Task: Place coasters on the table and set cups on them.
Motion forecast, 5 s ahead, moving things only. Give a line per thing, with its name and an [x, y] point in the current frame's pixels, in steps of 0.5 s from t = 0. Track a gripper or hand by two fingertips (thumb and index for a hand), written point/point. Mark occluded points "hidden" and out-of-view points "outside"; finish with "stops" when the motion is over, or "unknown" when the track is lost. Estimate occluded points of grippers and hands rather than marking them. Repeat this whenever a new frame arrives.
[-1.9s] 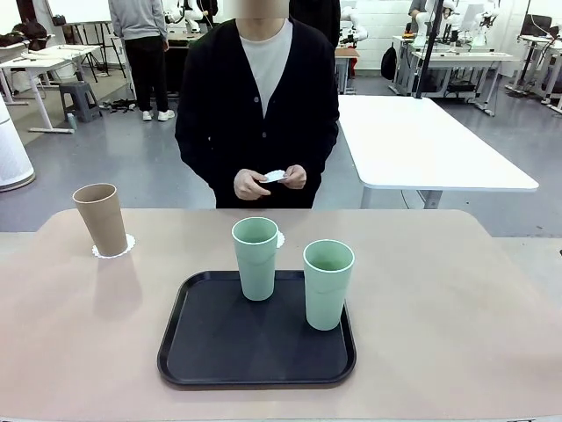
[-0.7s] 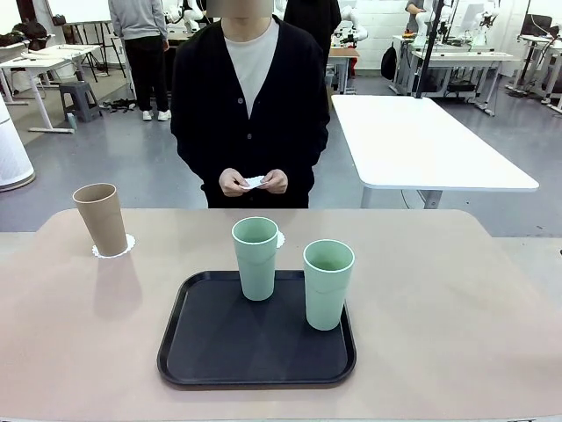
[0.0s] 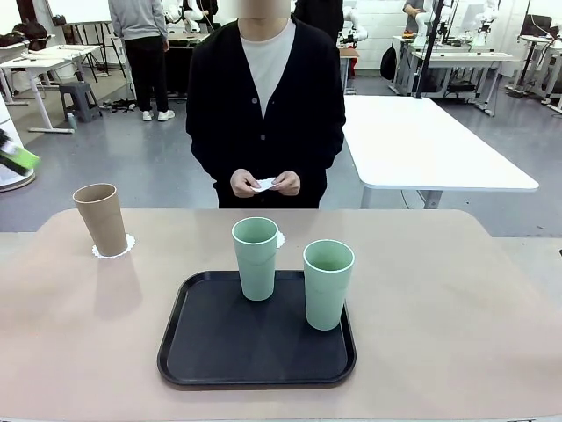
robot's left gripper: [23, 162]/[21, 169] [122, 208]/[114, 197] [158, 234]/[155, 215] [158, 235]/[155, 215] [167, 234]/[169, 213] [196, 242]/[206, 215] [208, 238]/[216, 214] [210, 241]/[219, 216] [211, 240]/[220, 215] [217, 260]/[227, 234] [227, 269]/[235, 245]

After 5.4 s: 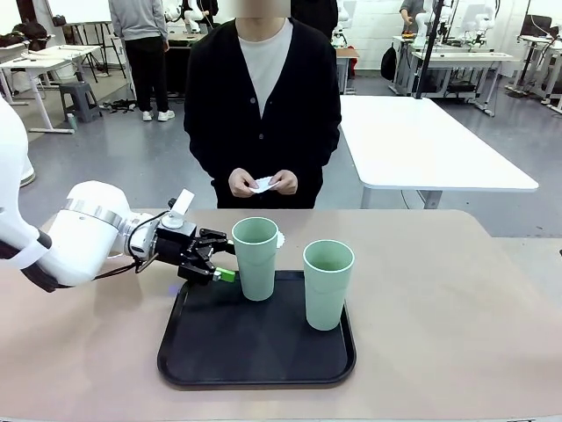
green plastic cup: [256, 258] [256, 258] [258, 258] [261, 260] [263, 259] [263, 257] [249, 207] [240, 175] [240, 177] [251, 173] [266, 161]
robot's left gripper: [234, 277]/[243, 252] [242, 279]/[251, 254] [252, 283]/[262, 258] [260, 287]/[272, 261] [274, 280]/[277, 272] [265, 282]/[276, 260] [254, 240]/[262, 220] [244, 198]/[251, 182] [243, 199]/[250, 183] [256, 198]/[259, 183] [273, 177]/[273, 163]

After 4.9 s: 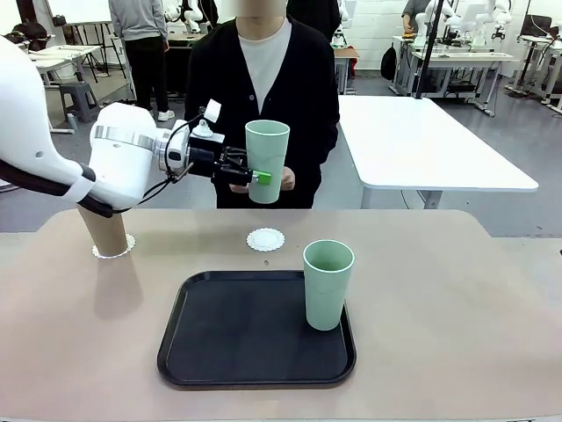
green plastic cup: [266, 160] [264, 163] [263, 165] [264, 168] [266, 176] [268, 184] [268, 188] [267, 190] [268, 195] [270, 201] [273, 207]
robot's left gripper: [271, 181]/[272, 167] [271, 181]/[276, 167] [261, 184]/[271, 171] [262, 186]/[273, 173] [268, 199]/[281, 185] [269, 203]/[284, 189] [258, 208]/[277, 196] [259, 208]/[278, 196] [263, 218]/[282, 205] [268, 225]/[287, 212] [266, 226]/[285, 213]

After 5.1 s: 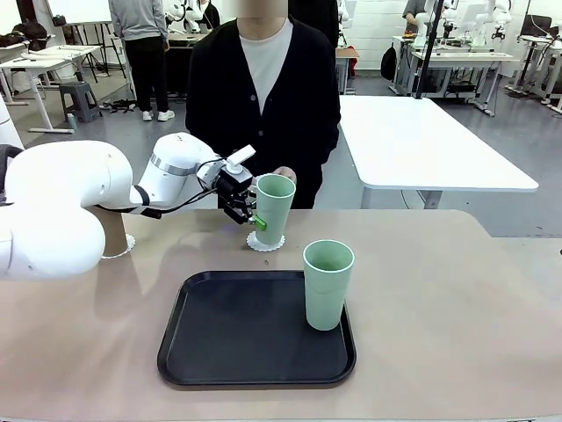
robot's left gripper: [266, 228]/[285, 214] [267, 229]/[286, 216] [265, 228]/[285, 213] [263, 229]/[284, 213] [261, 230]/[282, 213] [257, 223]/[277, 207] [249, 214]/[268, 199] [239, 195]/[255, 179] [238, 166]/[247, 153] [228, 163]/[235, 155] [228, 164]/[235, 156]

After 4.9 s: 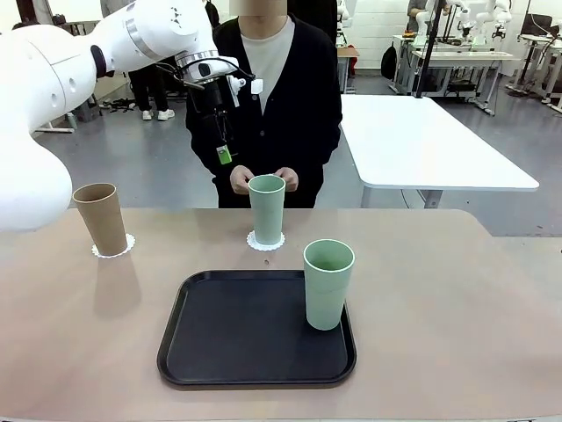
white paper coaster: hidden hidden hidden hidden hidden [259, 183] [256, 184] hidden [270, 186] [332, 201] [389, 231]
hand on the right: [270, 180]/[270, 186] [270, 180]/[270, 186] [270, 180]/[269, 186] [269, 180]/[268, 186] [269, 180]/[268, 186] [267, 180]/[266, 186] [264, 180]/[263, 187] [272, 181]/[271, 187] [280, 182]/[279, 189] [339, 196]/[345, 201] [391, 227]/[401, 225]
robot's left gripper: [228, 164]/[235, 156] [231, 162]/[235, 153] [214, 174]/[200, 169] [161, 183]/[149, 179] [144, 203]/[133, 196] [135, 188]/[126, 193] [15, 159]/[29, 193] [14, 160]/[33, 198] [9, 160]/[27, 198] stops

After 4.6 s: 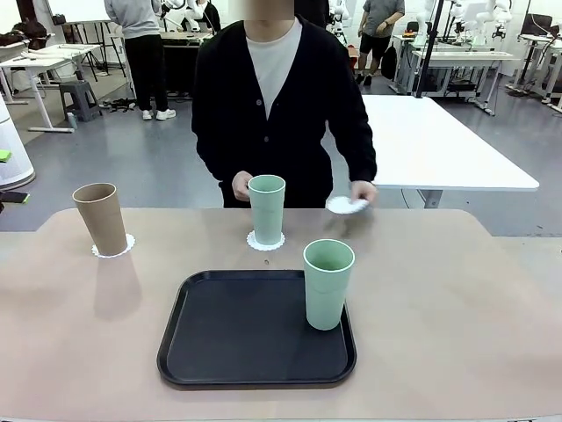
white paper coaster: [347, 205] [399, 238] [419, 252] stops
hand on the left: [257, 183]/[255, 193] [252, 186]/[250, 196] [249, 186]/[249, 196] [257, 178]/[254, 193] [259, 173]/[253, 190] [256, 173]/[248, 189] [246, 188]/[238, 201] [233, 208]/[224, 217] outside outside outside
hand on the right: [353, 200]/[362, 204] [400, 233]/[411, 230] [416, 238]/[428, 236] [280, 188]/[278, 199] [243, 179]/[235, 195] [238, 180]/[230, 197] [254, 193]/[252, 206] [281, 208]/[287, 217] outside outside outside
robot's right gripper: outside outside outside outside outside [514, 209]/[511, 208] [464, 233]/[462, 257] [470, 231]/[468, 254] [439, 221]/[456, 259] [406, 248]/[423, 283] [396, 259]/[410, 293]

